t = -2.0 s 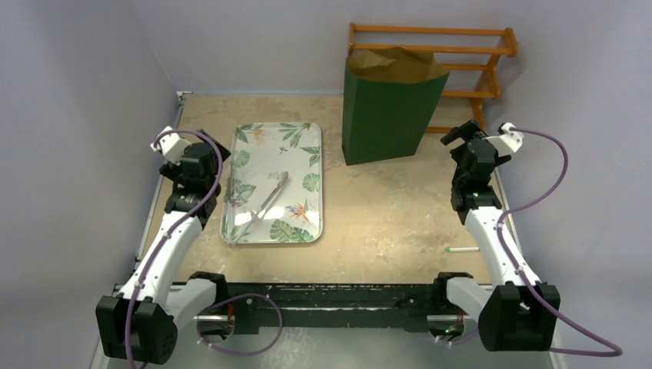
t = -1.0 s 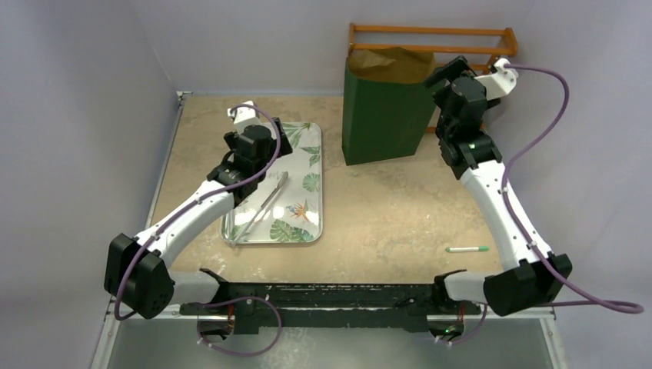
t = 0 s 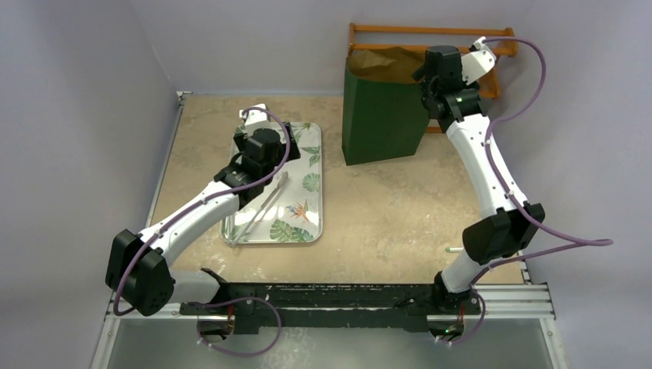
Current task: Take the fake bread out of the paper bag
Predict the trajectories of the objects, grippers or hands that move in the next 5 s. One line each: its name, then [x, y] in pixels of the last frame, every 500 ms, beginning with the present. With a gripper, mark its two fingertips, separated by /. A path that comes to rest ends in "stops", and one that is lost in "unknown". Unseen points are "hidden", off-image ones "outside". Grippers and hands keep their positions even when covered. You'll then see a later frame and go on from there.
green paper bag: [390, 104] [386, 111] [382, 127] [382, 128] [381, 129] [380, 130] [375, 133] [374, 129] [372, 123] [366, 117] [356, 111]
leaf-patterned tray: [273, 183] [273, 183] [273, 183] [273, 183] [273, 183] [273, 183] [274, 183] [281, 179] [291, 180] [301, 186] [314, 194]
metal tongs: [260, 207] [260, 207] [260, 207] [260, 207] [260, 207] [260, 207] [260, 207] [269, 205] [282, 207] [296, 212] [317, 222]
fake bread loaf: hidden [409, 103] [401, 112] [400, 113] [397, 114] [396, 114] [389, 114] [382, 110] [369, 107] [352, 105] [350, 106]
robot's left gripper: [263, 148]/[293, 142] [252, 150]/[282, 141] [208, 179]/[233, 162] [204, 184]/[228, 166] [215, 175]/[239, 162] [218, 165]/[234, 157] [230, 159]/[233, 158] [236, 158]/[236, 157] [238, 163]/[239, 162] [241, 178]/[242, 177] [253, 192]/[254, 191]
robot's right gripper: [427, 72]/[445, 93] [429, 106]/[430, 106] [428, 117]/[428, 117] [427, 117]/[427, 117] [424, 116]/[424, 116] [423, 117]/[423, 117] [421, 112]/[421, 112] [416, 96]/[416, 96] [409, 78]/[409, 78] [389, 73]/[389, 73] [375, 63]/[375, 63]

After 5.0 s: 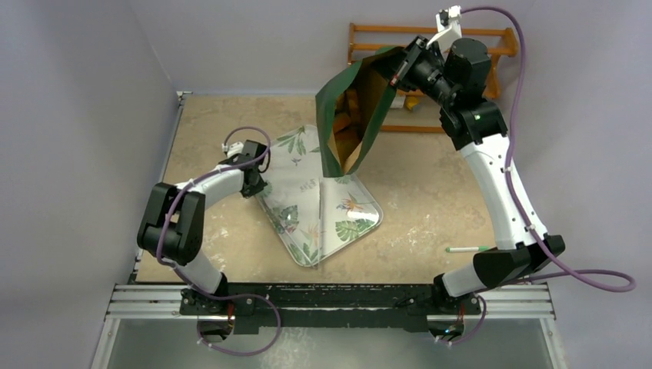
green paper bag: [356, 110] [344, 101] [335, 90] [327, 92] [323, 96] [319, 97] [312, 95] [295, 108] [292, 120] [294, 136] [296, 143]
leaf-patterned tray: [315, 195] [334, 206] [362, 209] [381, 209] [387, 205] [385, 200] [381, 199] [378, 199] [379, 199] stops
metal tongs: [319, 222] [339, 231] [363, 238] [377, 239] [382, 235] stops
fake bread loaf: [349, 106] [341, 98] [337, 96] hidden hidden hidden hidden hidden [310, 145] [312, 157] [314, 162]
robot's left gripper: [254, 192]/[255, 192] [271, 201]/[272, 201] [298, 203]/[299, 202] [319, 195]/[320, 195] [328, 188]/[328, 187] [320, 182]/[325, 178] [296, 163]/[309, 151] [251, 133]/[269, 113] [237, 126]/[259, 104] [230, 130]/[257, 109] [248, 129]/[265, 122]
robot's right gripper: [375, 61]/[375, 61] [359, 52]/[359, 52] [348, 42]/[348, 42] [336, 44]/[336, 44] [329, 51]/[329, 51] [325, 51]/[325, 51] [312, 51]/[312, 51] [268, 75]/[268, 75] [265, 93]/[265, 93] [271, 103]/[271, 103] [267, 116]/[267, 116]

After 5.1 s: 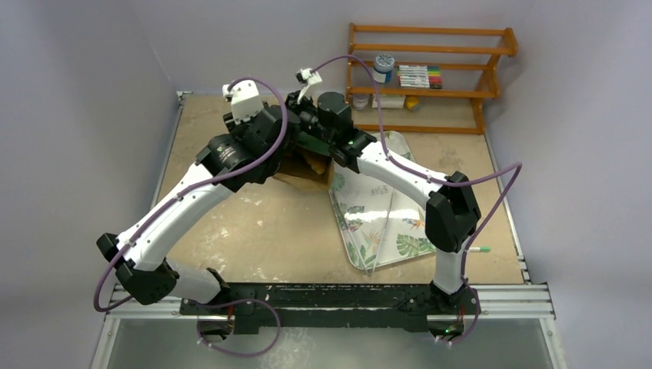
green paper bag: [296, 144] [297, 145] [298, 146] [300, 147] [299, 146] [298, 143] [297, 143] [295, 151] [286, 158] [277, 164] [272, 166]
robot's left gripper: [248, 132]/[262, 127] [245, 141]/[267, 134] [247, 140]/[271, 132] [254, 144]/[277, 138] [255, 145]/[277, 139] [250, 150]/[269, 146] [253, 146]/[253, 146] [247, 156]/[248, 156] [237, 162]/[237, 162] [234, 165]/[234, 165] [233, 174]/[233, 174]
robot's right gripper: [268, 116]/[268, 116] [268, 120]/[268, 120] [269, 120]/[269, 120] [268, 121]/[268, 121] [266, 122]/[266, 122] [266, 123]/[266, 123] [267, 132]/[270, 130] [271, 138]/[289, 128] [298, 105]/[325, 100] [337, 154]/[337, 154] [314, 155]/[314, 155]

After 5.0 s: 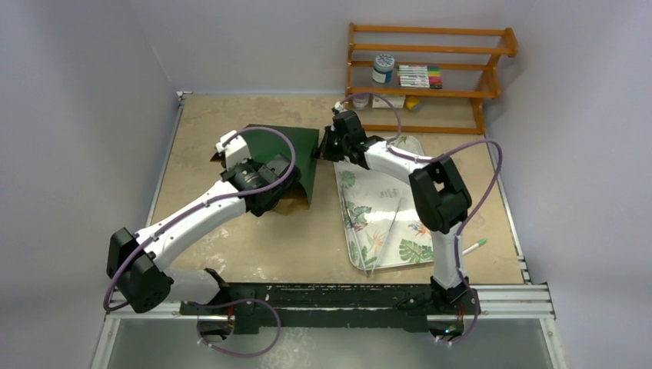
robot's left gripper: [233, 173]/[233, 173] [243, 188]/[243, 188] [261, 205]/[263, 204] [281, 202]/[289, 198] [286, 198]/[293, 194] [227, 169]/[232, 162] [195, 164]/[198, 154] [204, 150]/[207, 141] [207, 143]/[210, 135] [212, 140]/[215, 133] [212, 143]/[215, 138]
robot's right gripper: [315, 156]/[315, 156] [300, 139]/[300, 139] [299, 134]/[299, 134] [301, 128]/[301, 128] [302, 133]/[303, 133] [288, 130]/[289, 130] [294, 122]/[300, 122] [333, 127]/[355, 127] [341, 160]/[367, 161] [339, 221]/[366, 222] [337, 233]/[364, 235]

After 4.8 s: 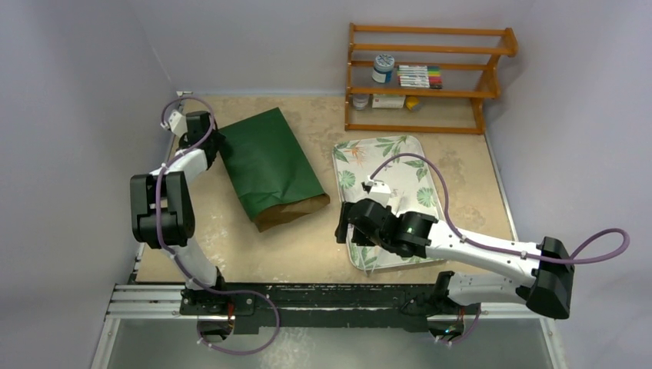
green paper bag: [272, 168] [268, 167] [263, 161] [258, 154] [256, 153] [254, 152] [252, 151] stops
robot's left gripper: [213, 144]/[218, 138] [215, 135]/[215, 135] [203, 132]/[203, 132] [199, 124]/[199, 124] [198, 110]/[198, 110] [190, 108]/[194, 99] [192, 132]/[194, 115] [194, 131]/[195, 113] [190, 120]/[190, 101] [195, 114]/[196, 96] [188, 130]/[190, 110]
robot's right gripper: [337, 232]/[364, 233] [336, 235]/[364, 236] [332, 236]/[359, 236] [293, 218]/[313, 213] [271, 205]/[289, 200] [266, 204]/[285, 200] stops

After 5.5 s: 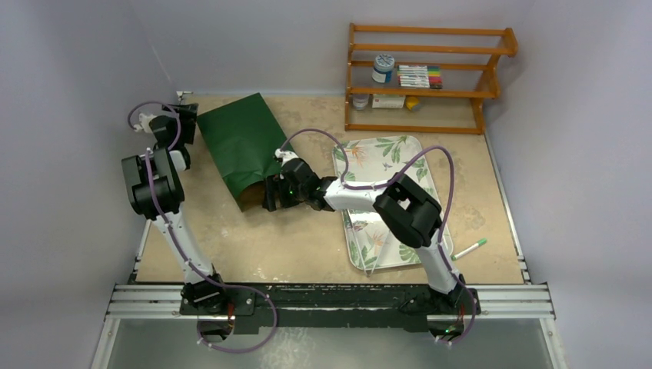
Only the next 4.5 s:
robot's left gripper: [194, 124]/[197, 106] [202, 122]/[204, 114] [209, 115]/[209, 115] [199, 110]/[199, 110] [202, 92]/[203, 92] [206, 97]/[208, 94] [200, 117]/[202, 110] [191, 113]/[193, 106] [216, 127]/[217, 120] [217, 129]/[219, 121]
robot's right gripper: [264, 206]/[284, 200] [264, 205]/[284, 199] [264, 205]/[284, 199] [265, 206]/[285, 200] [264, 207]/[283, 200] [263, 207]/[283, 200] [267, 209]/[290, 202] [293, 211]/[320, 204] [334, 224]/[364, 223] [356, 240]/[387, 243]

